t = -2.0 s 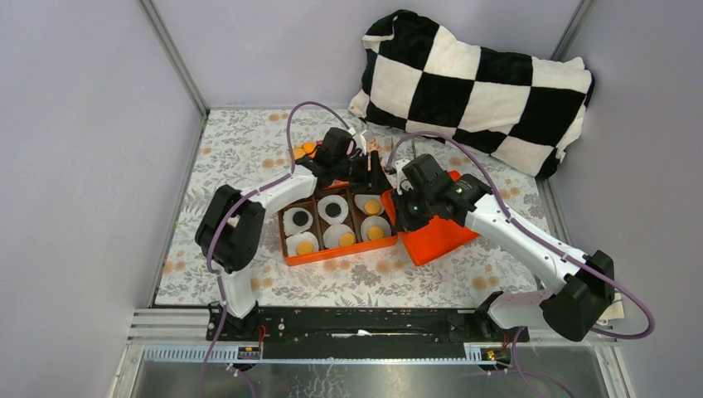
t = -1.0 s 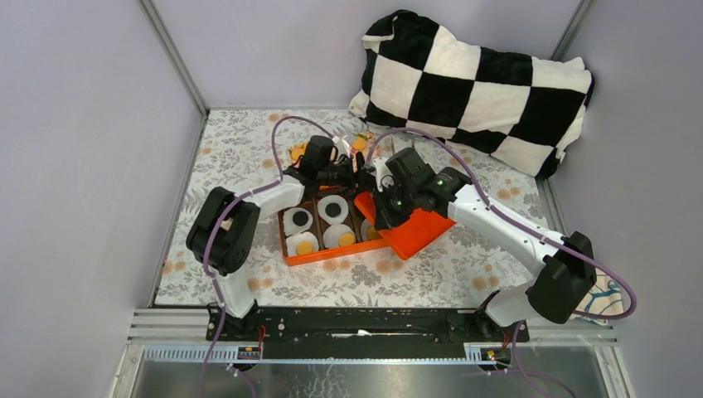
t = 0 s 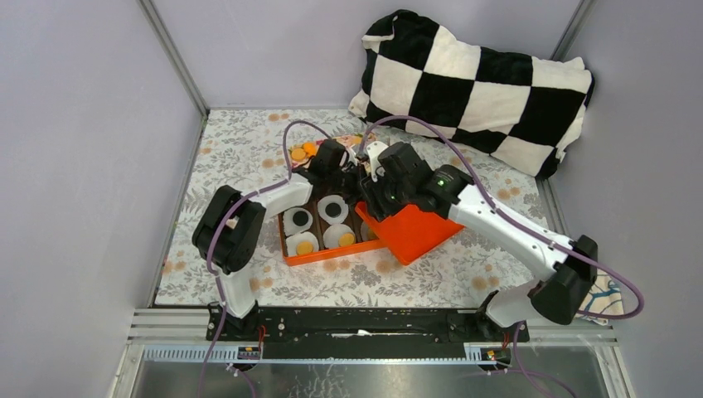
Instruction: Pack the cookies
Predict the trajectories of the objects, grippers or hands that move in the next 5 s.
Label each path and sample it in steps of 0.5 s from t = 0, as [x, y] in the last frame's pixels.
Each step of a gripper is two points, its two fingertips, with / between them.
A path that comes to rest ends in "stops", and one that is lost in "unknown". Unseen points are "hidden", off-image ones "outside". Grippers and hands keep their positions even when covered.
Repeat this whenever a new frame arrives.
orange box lid: [410, 215] [410, 188] [399, 182] [394, 183] [391, 182] [397, 171] [381, 162] [341, 134] [320, 166] [325, 209] [328, 216]
robot's left gripper: [381, 202]/[382, 201] [380, 173]/[382, 172] [368, 172]/[370, 171] [362, 175]/[365, 174] [361, 174]/[363, 173] [362, 163]/[368, 160] [325, 82]/[326, 81] [279, 121]/[279, 121] [276, 138]/[276, 138] [293, 165]/[293, 165] [294, 177]/[294, 177]
robot's right gripper: [368, 212]/[381, 203] [371, 222]/[383, 209] [378, 221]/[389, 209] [383, 221]/[394, 209] [378, 218]/[384, 212] [386, 205]/[388, 202] [381, 188]/[385, 185] [368, 145]/[370, 144] [361, 165]/[361, 167] [366, 208]/[366, 210] [364, 205]/[365, 206]

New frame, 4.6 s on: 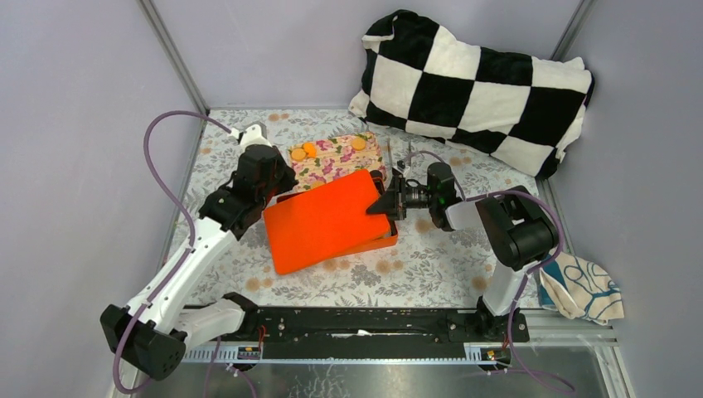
orange box lid: [327, 221] [329, 214] [336, 211] [345, 211] [352, 209] [357, 212] [357, 212] [357, 212] [357, 213] [357, 213] [363, 212]
orange cookie box with paper cups: [336, 222] [336, 222] [340, 222] [345, 220] [352, 218] [358, 217] [358, 217] [358, 217] [357, 218] [357, 218] [363, 216]
robot's left gripper: [294, 171]/[294, 171] [295, 178]/[295, 178] [305, 184]/[305, 184] [316, 217]/[316, 217] [324, 224]/[324, 224] [332, 223]/[332, 223] [315, 189]/[315, 189] [281, 238]/[281, 238] [293, 228]/[293, 228] [293, 227]/[293, 227] [303, 224]/[303, 224]
robot's right gripper: [366, 212]/[367, 213] [364, 201]/[365, 203] [378, 203]/[379, 205] [383, 207]/[384, 209] [392, 198]/[402, 205] [408, 191]/[422, 198] [424, 191]/[426, 192] [419, 201]/[419, 201] [407, 206]/[407, 206] [408, 203]/[408, 203] [423, 180]/[423, 180]

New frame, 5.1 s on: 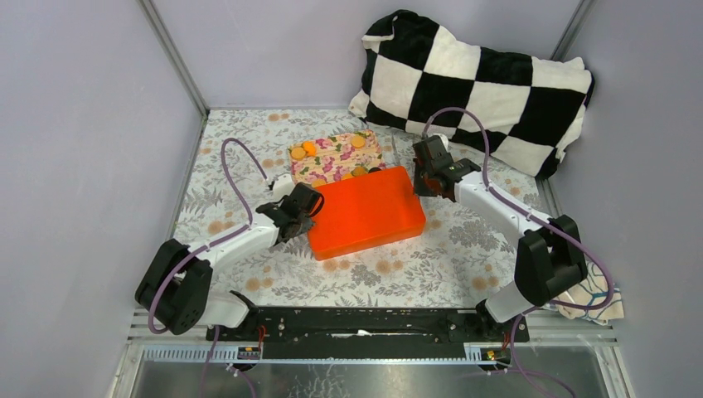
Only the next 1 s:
robot's left gripper: [303, 224]/[303, 224] [304, 222]/[304, 222] [298, 194]/[298, 194]
robot's right gripper: [420, 190]/[420, 190] [416, 208]/[416, 208] [422, 176]/[425, 176]

